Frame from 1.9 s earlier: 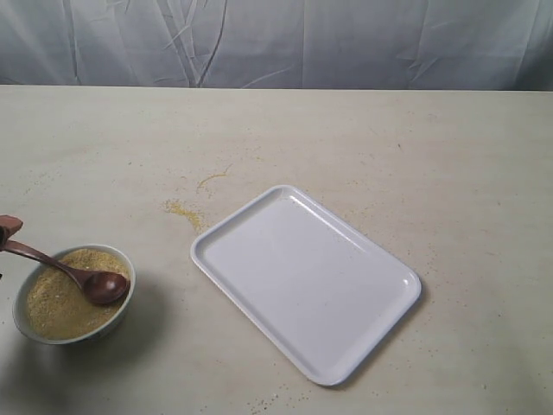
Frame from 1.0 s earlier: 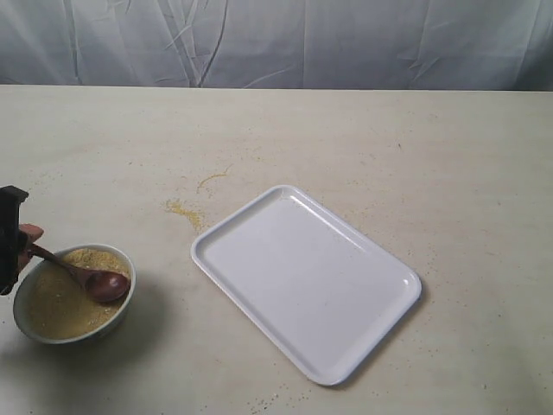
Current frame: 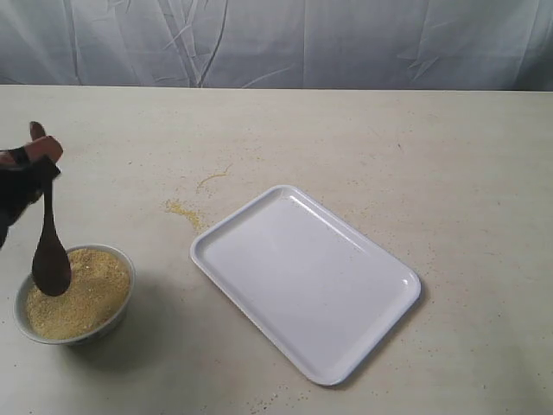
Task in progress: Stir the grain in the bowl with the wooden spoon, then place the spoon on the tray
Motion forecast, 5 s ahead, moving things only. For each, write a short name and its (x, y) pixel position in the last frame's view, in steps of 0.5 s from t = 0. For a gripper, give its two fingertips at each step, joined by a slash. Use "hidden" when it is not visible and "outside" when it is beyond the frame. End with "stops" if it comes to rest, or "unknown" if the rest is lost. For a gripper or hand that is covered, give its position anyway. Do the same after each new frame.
dark wooden spoon: (49, 221) (40, 221) (52, 222) (78, 249) (81, 240) (89, 236) (75, 219) (84, 231) (64, 201) (64, 209) (65, 218)
black gripper with orange fingers: (59, 150)/(42, 144) (70, 154)/(57, 149) (87, 159)/(74, 154) (121, 191)/(109, 185) (124, 182)/(112, 176) (127, 173)/(115, 167) (110, 157)/(97, 151) (126, 172)/(114, 166) (99, 137)/(86, 131) (100, 145)/(87, 140) (100, 153)/(87, 148)

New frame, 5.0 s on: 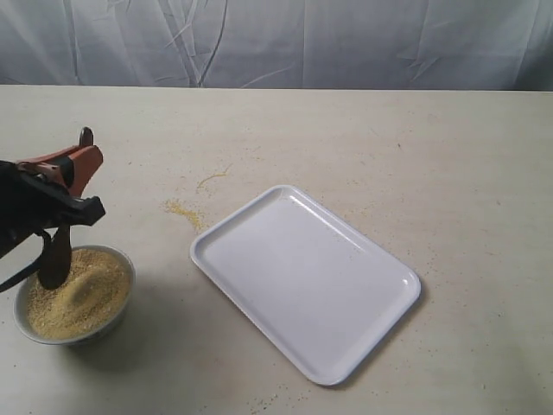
dark wooden spoon: (65, 218) (135, 203) (206, 187) (299, 227) (303, 279) (303, 289) stops
black gripper with orange fingers: (100, 153)/(87, 148) (182, 148)/(173, 139) (263, 142)/(259, 130) (365, 200)/(365, 185) (369, 251)/(353, 245) (337, 210)/(314, 208) (283, 151)/(285, 141) outside outside outside outside

